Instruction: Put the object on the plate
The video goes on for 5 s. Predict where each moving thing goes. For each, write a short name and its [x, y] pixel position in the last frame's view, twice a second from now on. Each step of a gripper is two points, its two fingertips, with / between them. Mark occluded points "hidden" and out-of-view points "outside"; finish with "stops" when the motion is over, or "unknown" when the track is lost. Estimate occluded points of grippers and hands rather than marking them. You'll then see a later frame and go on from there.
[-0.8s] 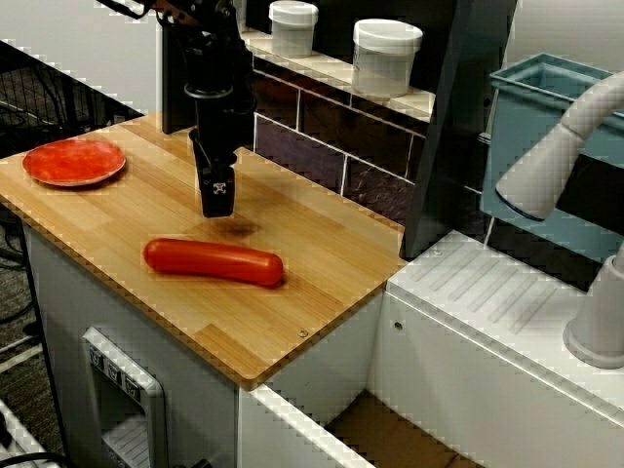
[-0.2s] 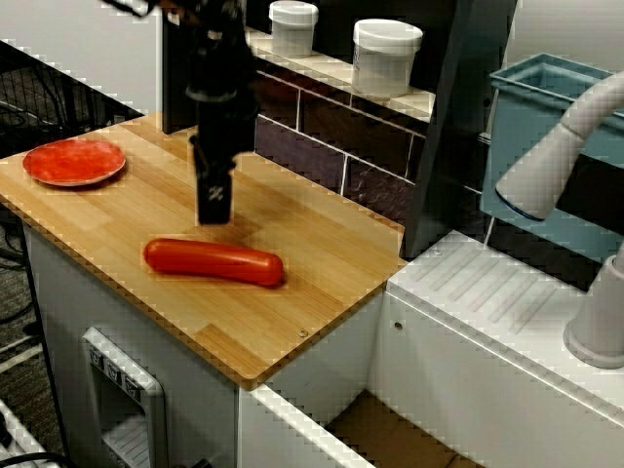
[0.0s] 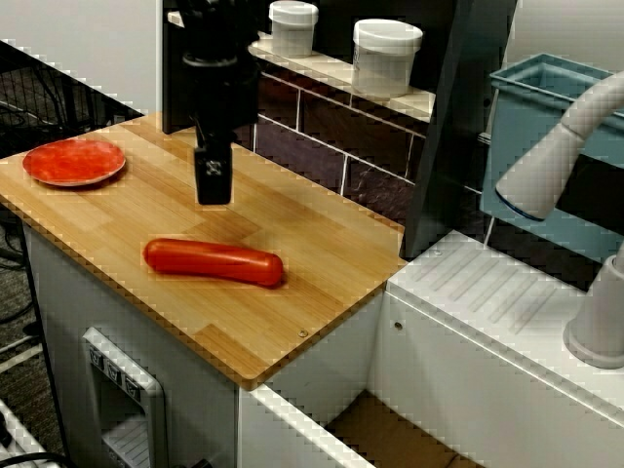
red toy sausage: [214, 261] [214, 261] [214, 261] [213, 262] [208, 257] [176, 187] [123, 115] [77, 129] [47, 134] [46, 148] [57, 157]
black robot gripper: [214, 203]/[219, 175] [221, 189]/[227, 162] [215, 270]/[224, 237] [225, 287]/[232, 262] [225, 282]/[230, 262] [195, 208]/[197, 190] [145, 131]/[140, 117] [101, 144]/[93, 130] [69, 149]/[62, 135] [68, 160]/[62, 147] [90, 173]/[83, 157]

